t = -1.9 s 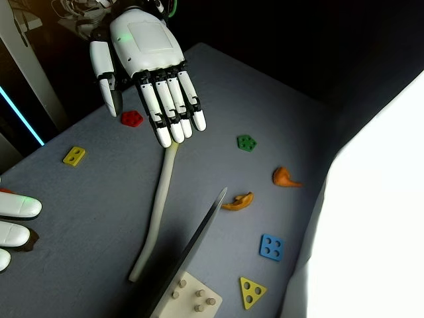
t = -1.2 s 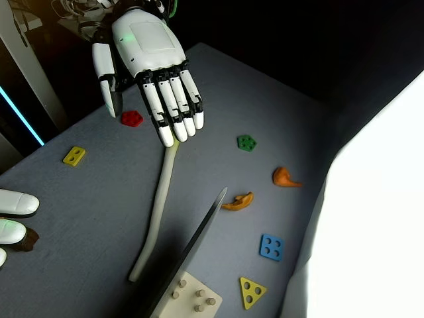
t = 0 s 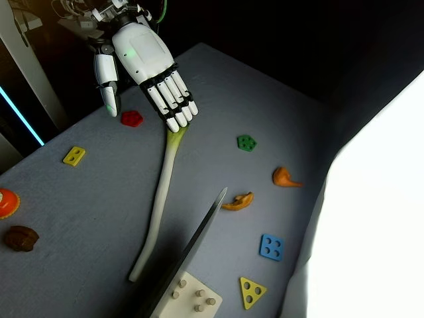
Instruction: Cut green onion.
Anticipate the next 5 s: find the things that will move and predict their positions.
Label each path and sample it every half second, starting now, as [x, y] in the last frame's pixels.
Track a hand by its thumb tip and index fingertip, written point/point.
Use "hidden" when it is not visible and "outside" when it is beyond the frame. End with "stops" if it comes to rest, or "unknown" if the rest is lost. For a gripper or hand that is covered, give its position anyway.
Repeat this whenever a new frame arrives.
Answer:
kitchen knife with orange handle: [169, 286] [169, 286] [169, 286] [169, 286] [169, 286] [168, 286] [168, 286] [166, 287] [163, 289] [159, 290] [159, 292]
right robot hand: [114, 115]/[175, 130] [119, 113]/[181, 124] [101, 117]/[162, 129] [107, 121]/[163, 132] [120, 123]/[173, 132] [123, 122]/[174, 131] [126, 122]/[175, 130] [128, 122]/[175, 130] [127, 123]/[175, 132] [127, 125]/[174, 133] [129, 127]/[176, 134]

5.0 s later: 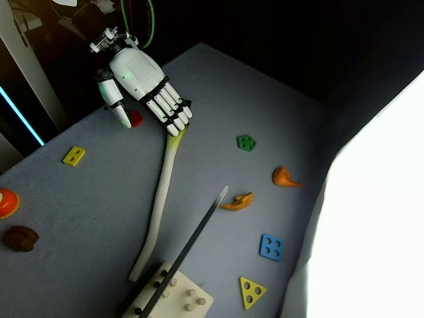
kitchen knife with orange handle: [159, 292] [160, 285] [143, 256] [126, 228] [128, 212] [129, 204] [129, 207] [129, 209] [121, 216] [101, 235] [97, 247]
left robot hand: outside outside outside [41, 242]/[69, 311] [60, 230]/[88, 276] [71, 222]/[99, 255] [70, 223]/[99, 254] [70, 224]/[98, 253] [60, 228]/[88, 259] [32, 249]/[62, 287] [25, 261]/[55, 306]
right robot hand: [129, 127]/[176, 134] [128, 129]/[174, 137] [128, 135]/[175, 142] [129, 140]/[175, 148] stops

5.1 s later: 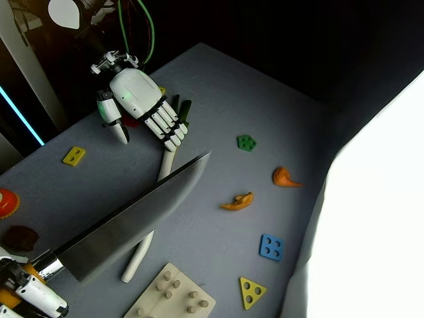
kitchen knife with orange handle: [97, 250] [89, 235] [93, 282] [110, 287] [137, 289] [146, 292] [150, 292] [153, 292] [155, 296] [160, 297] [163, 295]
left robot hand: [23, 264]/[53, 310] [0, 268]/[45, 317] outside outside outside outside outside outside outside outside outside
right robot hand: [127, 142]/[173, 150] [126, 143]/[173, 150] [126, 143]/[172, 150] [127, 143]/[174, 152] [132, 141]/[181, 151] [127, 138]/[180, 154] [113, 134]/[167, 158] [103, 132]/[157, 161] [110, 131]/[165, 160] [112, 131]/[167, 160] [114, 130]/[169, 160]

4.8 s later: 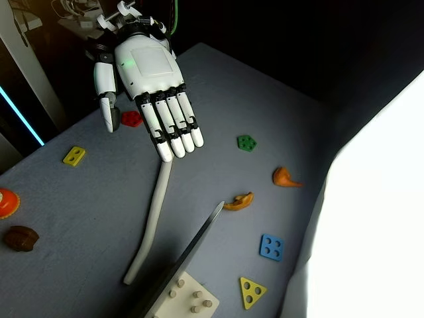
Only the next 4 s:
right robot hand: [112, 131]/[168, 160] [116, 130]/[172, 159] [117, 130]/[172, 158] [117, 130]/[173, 158] [117, 130]/[173, 158] [117, 130]/[174, 158] [114, 130]/[169, 158] [113, 130]/[154, 144] [125, 130]/[156, 133]

